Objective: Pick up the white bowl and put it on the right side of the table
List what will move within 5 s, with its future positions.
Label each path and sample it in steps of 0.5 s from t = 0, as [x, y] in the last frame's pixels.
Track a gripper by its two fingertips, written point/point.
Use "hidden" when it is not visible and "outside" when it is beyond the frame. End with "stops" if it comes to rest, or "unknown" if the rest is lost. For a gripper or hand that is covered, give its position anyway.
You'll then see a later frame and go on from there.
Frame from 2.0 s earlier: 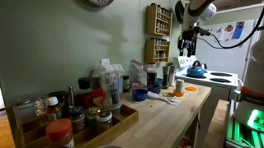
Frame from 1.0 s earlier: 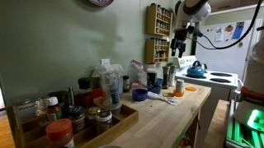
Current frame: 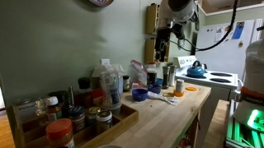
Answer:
gripper: [162, 62]/[158, 60] [152, 85]/[150, 81] [151, 94]/[152, 90] [150, 98]/[146, 96] [148, 97]/[150, 96] [150, 98]/[147, 100] [145, 100]/[135, 108] [132, 114]/[120, 125] [131, 114]/[119, 124] [131, 114]/[119, 124] [130, 123]/[119, 138]

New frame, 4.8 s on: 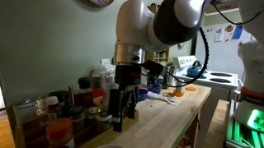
white bowl: [110, 146] [110, 146] [110, 146] [110, 146] [110, 146] [110, 146] [110, 146] [110, 146] [113, 146] [116, 145] [128, 140]
gripper: [130, 118]/[118, 130] [126, 130]/[113, 146] [121, 137]/outside [117, 144]/outside outside outside outside outside [124, 145]/[123, 146] [122, 139]/[121, 139] [140, 132]/[140, 133]

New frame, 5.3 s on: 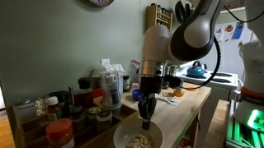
white bowl: [139, 137] [142, 133] [152, 127] [158, 120] [153, 113] [153, 111] [151, 108] [148, 103] [145, 98] [142, 99] [141, 101]
gripper: [146, 127]/[145, 128] [149, 126]/[149, 126] [160, 120]/[159, 120] [168, 116]/[167, 116] [162, 109]/[161, 109] [164, 109]/[163, 109] [164, 109]/[163, 109] [158, 102]/[157, 102] [157, 98]/[155, 98] [153, 100]/[152, 100] [152, 103]/[149, 102]

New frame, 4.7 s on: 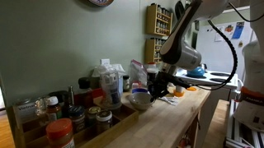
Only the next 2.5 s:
gripper: [152, 102]/[151, 102] [154, 104]/[147, 102] [168, 103]/[156, 101] [167, 100]/[155, 99] [166, 99]/[154, 97] [166, 90]/[154, 87]

